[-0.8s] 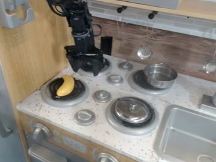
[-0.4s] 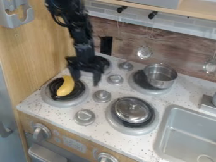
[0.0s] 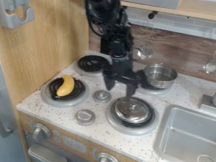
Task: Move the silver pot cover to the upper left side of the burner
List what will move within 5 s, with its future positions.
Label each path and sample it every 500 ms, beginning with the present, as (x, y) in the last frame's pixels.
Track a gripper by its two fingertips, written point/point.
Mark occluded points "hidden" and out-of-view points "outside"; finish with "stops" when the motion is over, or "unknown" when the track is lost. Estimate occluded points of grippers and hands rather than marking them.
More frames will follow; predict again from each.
silver pot cover: (132, 110) (132, 110) (132, 110) (132, 110) (122, 94) (112, 73) (105, 65) (98, 69) (95, 75) stops
black robot gripper: (109, 90)/(129, 98) (115, 96)/(130, 103) (121, 103)/(132, 107) (127, 109)/(133, 112) (119, 95)/(123, 98) (110, 75)/(114, 76) (102, 66)/(106, 67) (95, 70)/(100, 71) (90, 76)/(99, 77) (85, 73)/(104, 76) (84, 70)/(104, 73)

